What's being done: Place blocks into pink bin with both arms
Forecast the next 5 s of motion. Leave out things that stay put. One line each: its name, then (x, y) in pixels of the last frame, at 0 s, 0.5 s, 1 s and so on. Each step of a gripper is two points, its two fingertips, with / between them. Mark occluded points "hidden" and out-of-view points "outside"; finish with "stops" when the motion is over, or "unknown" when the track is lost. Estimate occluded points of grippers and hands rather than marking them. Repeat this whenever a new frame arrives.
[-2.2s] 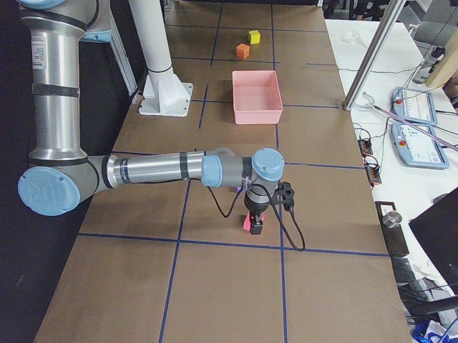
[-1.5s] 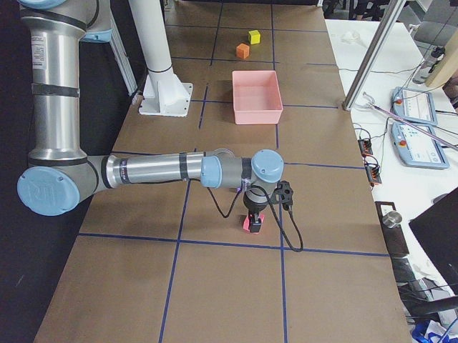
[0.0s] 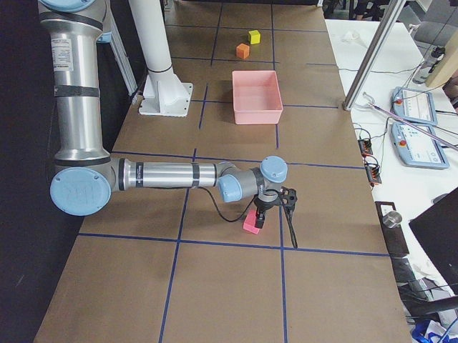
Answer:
red block: (253, 223) (253, 223) (253, 224) (253, 224) (261, 177) (255, 128) (252, 96) (256, 100) (259, 104) (259, 104) hidden
robot's left gripper: outside outside outside outside outside outside/(259, 1) (259, 12)/(256, 16) (254, 22)/(254, 28) (253, 28)/(255, 34) (252, 31)/(254, 37) (256, 35)/(257, 38)
robot's right gripper: (261, 204)/(258, 224) (257, 207)/(253, 227) (255, 212)/(250, 230) (257, 206)/(255, 219) (264, 150)/(262, 162) (255, 102)/(253, 113) (250, 89)/(247, 99) (252, 87)/(248, 101) (256, 87)/(252, 101) (263, 92)/(257, 107) (269, 110)/(262, 125)

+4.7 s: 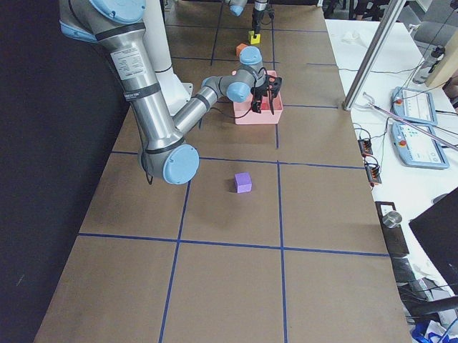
purple block: (243, 182) (243, 182) (243, 182) (243, 182) (243, 182) (243, 182) (243, 183) (244, 186) (254, 155) (258, 128) (252, 108)
yellow block: (254, 37) (262, 38) (267, 41) (265, 49) (263, 57) (258, 79) (255, 94) (255, 94) hidden hidden hidden
robot's left gripper: (253, 32)/(254, 37) (259, 35)/(259, 38) (269, 35)/(271, 38) (265, 48)/(267, 49) (255, 65)/(256, 67) (252, 68)/(253, 72) (252, 67)/(253, 71) (254, 60)/(255, 63) (249, 49)/(250, 53) (248, 41)/(247, 47) (246, 39)/(246, 45)
robot's right gripper: (265, 97)/(260, 112) (269, 119)/(263, 135) (264, 147)/(260, 163) (249, 167)/(249, 185) (243, 166)/(246, 183) (241, 167)/(245, 184) (240, 173)/(244, 189) (240, 179)/(243, 191) (245, 161)/(248, 172) (259, 118)/(260, 128) (253, 91)/(253, 100)

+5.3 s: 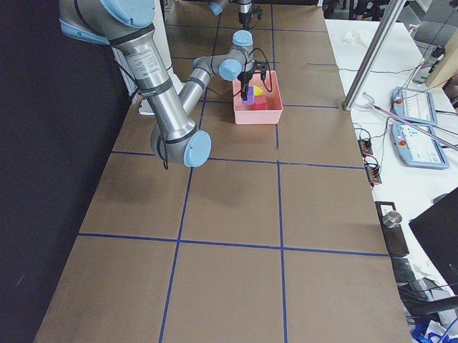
purple block: (248, 95) (249, 106) (249, 106) (249, 106) hidden hidden hidden hidden hidden hidden (249, 106)
orange block: hidden hidden hidden hidden hidden hidden (250, 60) (250, 68) (246, 76) (242, 85) (242, 85)
robot's left gripper: (247, 38)/(246, 44) (248, 39)/(243, 45) (248, 42)/(242, 48) (246, 45)/(239, 52) (245, 48)/(238, 53) (246, 51)/(242, 55) (252, 57)/(250, 59) (251, 66)/(250, 68) (252, 62)/(251, 65) (259, 49)/(258, 52) (263, 26)/(258, 32)
robot's right gripper: (247, 91)/(246, 99) (246, 92)/(244, 105) (250, 91)/(248, 104) (255, 90)/(253, 104) (264, 104)/(261, 119) (261, 121)/(258, 138) (260, 128)/(257, 145) (260, 128)/(257, 145) (261, 129)/(258, 146) (265, 136)/(261, 154) (260, 168)/(259, 189)

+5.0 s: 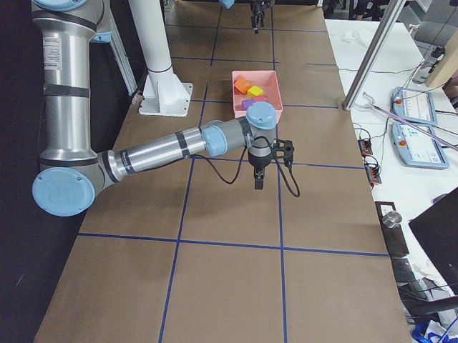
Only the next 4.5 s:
robot's left gripper: (263, 26)/(258, 32) (266, 5)/(260, 12) outside outside outside outside outside outside outside outside
robot's right gripper: (260, 168)/(259, 189) (253, 200)/(254, 224) (244, 211)/(244, 236) (241, 212)/(242, 238) (239, 216)/(240, 241) (240, 213)/(241, 238) (239, 207)/(240, 231) stops

